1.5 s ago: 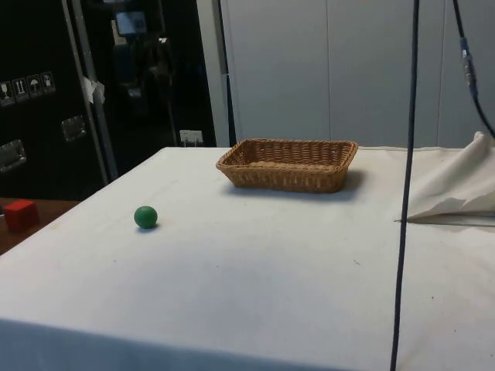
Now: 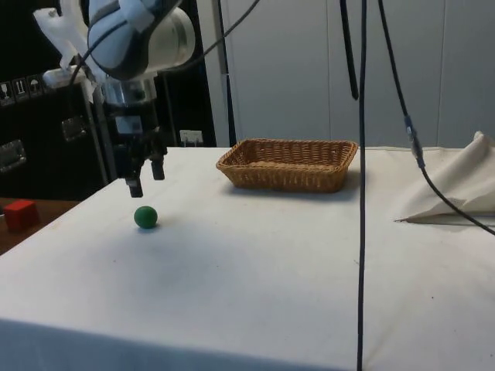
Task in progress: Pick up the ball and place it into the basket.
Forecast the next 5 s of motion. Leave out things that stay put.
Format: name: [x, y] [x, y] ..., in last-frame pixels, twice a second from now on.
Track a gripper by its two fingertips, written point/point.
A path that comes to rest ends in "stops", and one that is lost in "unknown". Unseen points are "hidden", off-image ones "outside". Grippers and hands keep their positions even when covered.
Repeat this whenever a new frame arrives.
green ball: [145, 217] [145, 217] [145, 217] [148, 216] [150, 207] [157, 190] [166, 169] [184, 149] [200, 135] [217, 124] [231, 119]
black robot gripper: [137, 195]/[159, 178] [135, 214]/[157, 197] [135, 222]/[156, 206] [139, 224]/[154, 211] [142, 218]/[153, 206] [148, 201]/[159, 189] [158, 179]/[169, 168] [176, 158]/[186, 147] [192, 144]/[202, 133] [209, 133]/[220, 123] [224, 129]/[234, 119]

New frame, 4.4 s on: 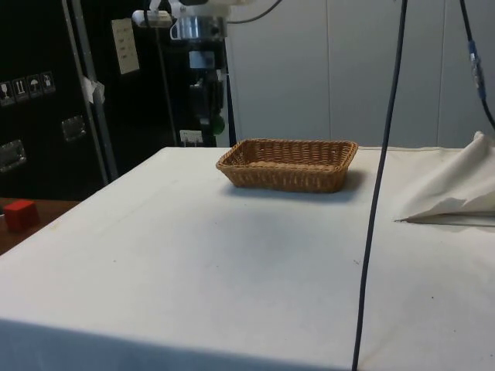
green ball: [214, 125] [229, 120] [241, 118] [257, 121] [275, 134] [284, 152] [286, 162] [287, 167] [284, 170] stops
black robot gripper: [207, 134]/[217, 124] [221, 129]/[231, 119] [234, 128]/[243, 117] [251, 131]/[258, 121] [268, 145]/[276, 134] [277, 162]/[285, 151] [279, 171]/[287, 160] [276, 170]/[289, 154] [269, 155]/[284, 139] [259, 142]/[274, 128] [247, 147]/[262, 133]

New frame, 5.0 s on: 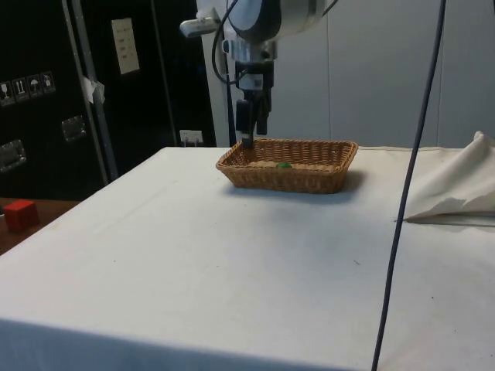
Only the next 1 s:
black robot gripper: [247, 147]/[262, 133] [231, 157]/[245, 141] [214, 168]/[231, 151]

